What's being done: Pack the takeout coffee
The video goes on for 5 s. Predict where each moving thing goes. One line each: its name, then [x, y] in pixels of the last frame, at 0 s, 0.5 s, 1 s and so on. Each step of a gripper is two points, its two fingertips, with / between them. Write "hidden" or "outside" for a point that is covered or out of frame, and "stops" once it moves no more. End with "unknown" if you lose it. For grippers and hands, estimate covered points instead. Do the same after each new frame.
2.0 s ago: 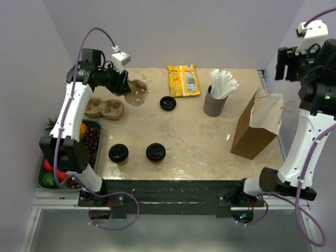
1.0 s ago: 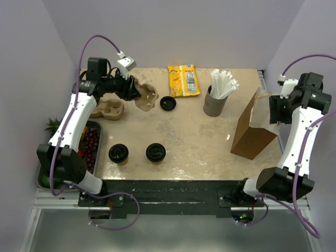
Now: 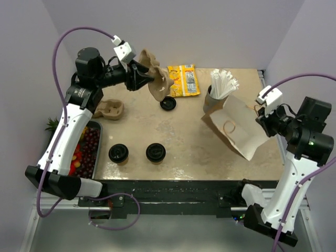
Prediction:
brown pulp cup carrier: [156, 75] [159, 54] [181, 94] [188, 102] [195, 106] [199, 104] [202, 104] [203, 104] [205, 105] [203, 108] [203, 110]
brown paper bag: [236, 127] [206, 116] [192, 109] [194, 111] [198, 111] [202, 110] [205, 109] [206, 109] [207, 109] [205, 106] [203, 107]
robot's left gripper: [150, 70]/[154, 77] [152, 49]/[157, 56] [177, 87]/[180, 95] [188, 103]/[189, 113] [192, 99]/[195, 108] [197, 99]/[200, 107] [200, 102]/[203, 110] [201, 97]/[204, 106] [200, 100]/[204, 107] [195, 101]/[199, 108] [193, 101]/[198, 107]
robot's right gripper: [257, 118]/[258, 117] [225, 99]/[225, 99] [210, 110]/[210, 110] [206, 107]/[206, 107] [205, 97]/[206, 97] [210, 96]/[210, 95] [213, 100]/[214, 100] [214, 100]/[214, 100] stops

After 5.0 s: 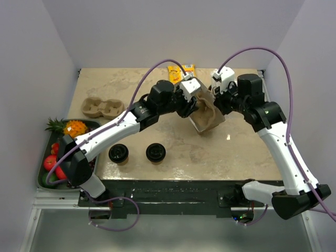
brown pulp cup carrier: [203, 110] [200, 111] [198, 112] [197, 113] [198, 113] [199, 113] [199, 114] [200, 115] [200, 116] [200, 117] [200, 119]
brown paper bag: [203, 107] [200, 108] [197, 109] [197, 111] [197, 112] [197, 111] [199, 113] [199, 111] [198, 112] stops
robot's left gripper: [193, 101]/[198, 107] [188, 104]/[192, 111] [190, 104]/[194, 112] [193, 110]/[195, 118] [191, 107]/[194, 114] [194, 108]/[197, 114] [190, 112]/[194, 118] [195, 111]/[198, 117] stops
robot's right gripper: [215, 102]/[215, 102] [209, 104]/[209, 104] [204, 107]/[204, 107] [205, 107]/[205, 107] [208, 108]/[208, 108] [210, 107]/[210, 107] [211, 107]/[211, 107] [213, 103]/[213, 103] [211, 103]/[211, 103] [208, 111]/[209, 110] [208, 119]/[208, 119]

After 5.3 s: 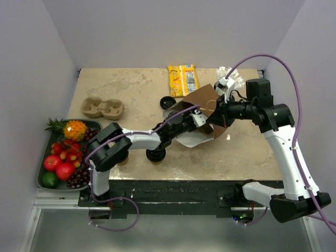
brown pulp cup carrier: [200, 120] [204, 117] [209, 116] [210, 118] hidden [211, 127] [215, 125] [220, 123] stops
brown paper bag: [198, 115] [204, 114] [211, 115] [216, 119] [215, 121] [211, 124] [213, 123] [219, 120] stops
robot's left gripper: [200, 111]/[204, 118] [203, 110]/[208, 117] [209, 114]/[212, 121] [219, 116]/[222, 123] [218, 117]/[222, 124] [206, 125]/[209, 132] [212, 122]/[215, 128] [218, 119]/[222, 125] stops
robot's right gripper: [206, 120]/[207, 120] [215, 112]/[216, 112] [220, 113]/[220, 113] [216, 118]/[217, 118] [215, 116]/[215, 116] [209, 119]/[210, 118] [216, 101]/[226, 95] [224, 95]/[238, 89] [234, 98]/[249, 93] [244, 111]/[254, 111] [236, 122]/[245, 121]

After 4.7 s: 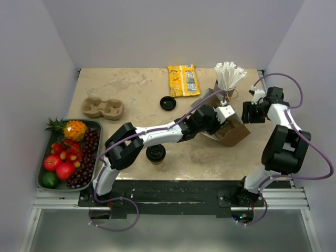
brown paper bag: [220, 119] [218, 120] [218, 121] [218, 121] [219, 120] [220, 120] [221, 119] [222, 118] [221, 117] [218, 106] [215, 98]
robot's left gripper: [218, 119]/[222, 125] [214, 121]/[218, 127] [212, 124]/[216, 130] [210, 122]/[216, 133] [213, 112]/[222, 128] [217, 107]/[225, 124] [213, 84]/[219, 104] [198, 78]/[207, 90] [206, 85]/[210, 90] [207, 85]/[207, 85] [196, 75]/[196, 75]
robot's right gripper: [240, 122]/[249, 122] [228, 127]/[237, 125] [226, 127]/[235, 126] [226, 123]/[236, 122] [232, 117]/[242, 116] [235, 106]/[247, 105] [241, 92]/[253, 90] [245, 98]/[260, 95] [241, 107]/[249, 106] [239, 96]/[239, 96] [236, 82]/[236, 82]

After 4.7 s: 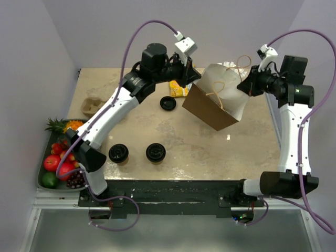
brown paper bag: [217, 98] [214, 98] [209, 101] [203, 108] stops
robot's left gripper: [201, 76]/[201, 76] [196, 77]/[196, 77] [186, 74]/[200, 83] [183, 75]/[197, 83] [184, 82]/[196, 92] [137, 77]/[151, 88] [105, 84]/[122, 87] [98, 87]/[115, 90] [98, 90]/[115, 92] stops
robot's right gripper: [238, 86]/[239, 86] [236, 83]/[236, 83] [225, 84]/[239, 86] [228, 85]/[243, 85] [235, 78]/[246, 76] [209, 87]/[222, 68] [163, 151]/[158, 131] [158, 158]/[152, 141] [158, 159]/[152, 142] [158, 159]/[152, 143] [157, 159]/[152, 146]

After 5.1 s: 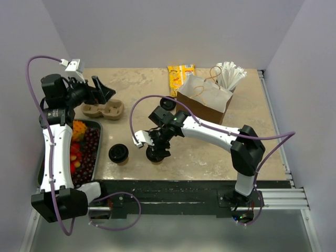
brown pulp cup carrier: hidden hidden hidden hidden hidden [193, 120] [194, 116] [190, 115] [186, 116] [185, 120] [186, 123]
brown paper bag: [203, 108] [203, 108] [203, 108] [202, 107] [199, 106] [195, 115] [190, 112] [187, 112] [185, 112] [185, 116] [185, 119]
coffee cup with black lid: [156, 153] [177, 126] [201, 103] [211, 92] [213, 86] [209, 94] [208, 91] [200, 99] [193, 106] [193, 112] [195, 118]
robot's left gripper: [99, 90]/[114, 91] [123, 73]/[136, 76] [174, 62]/[184, 69] [182, 75]/[190, 79] [185, 82]/[185, 82] [180, 94]/[180, 94] [181, 84]/[181, 84] [175, 84]/[175, 84] [169, 94]/[169, 94] [167, 101]/[167, 101] [167, 104]/[167, 104]
robot's right gripper: [157, 159]/[152, 146] [166, 139]/[164, 122] [201, 111]/[210, 94] [215, 92]/[229, 76] [211, 92]/[224, 78] [208, 99]/[219, 84] [208, 97]/[219, 79] [204, 102]/[214, 85] [193, 115]/[199, 98] [192, 116]/[199, 100] [196, 125]/[200, 109]

